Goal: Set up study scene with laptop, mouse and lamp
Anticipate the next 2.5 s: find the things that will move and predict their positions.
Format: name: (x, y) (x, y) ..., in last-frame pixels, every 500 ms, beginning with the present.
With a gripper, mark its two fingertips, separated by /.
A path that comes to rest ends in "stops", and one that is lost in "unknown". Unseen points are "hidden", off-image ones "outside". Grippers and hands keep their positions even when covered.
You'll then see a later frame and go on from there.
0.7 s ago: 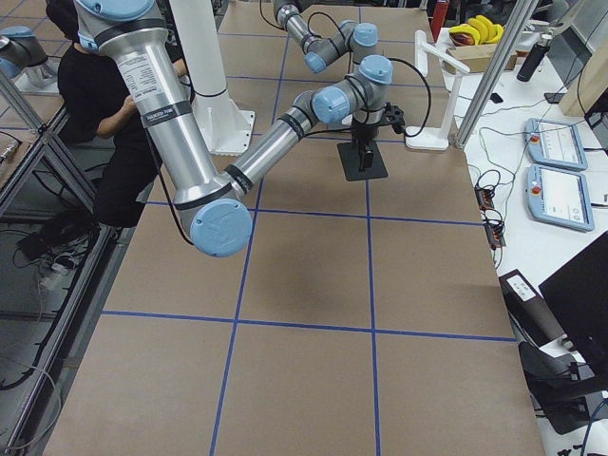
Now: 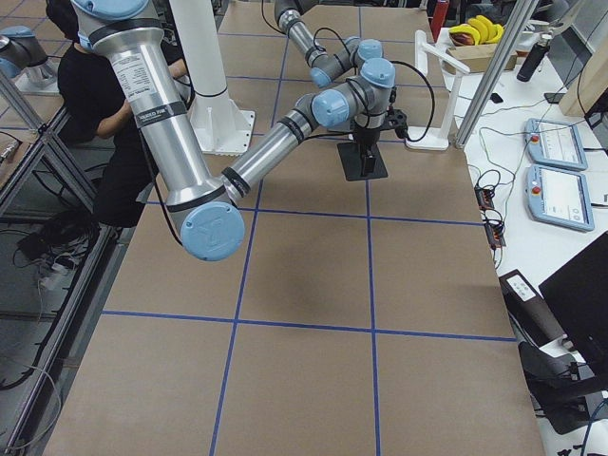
robot's left gripper: (364, 129)/(364, 136) (364, 130)/(365, 140) (358, 123)/(358, 133) (343, 89)/(340, 100) (354, 44)/(347, 54) outside/(357, 7)
robot's right gripper: (356, 154)/(363, 175) (356, 155)/(363, 176) (359, 150)/(365, 173) (368, 168)/(374, 191) (347, 235)/(353, 264) (337, 251)/(340, 281)

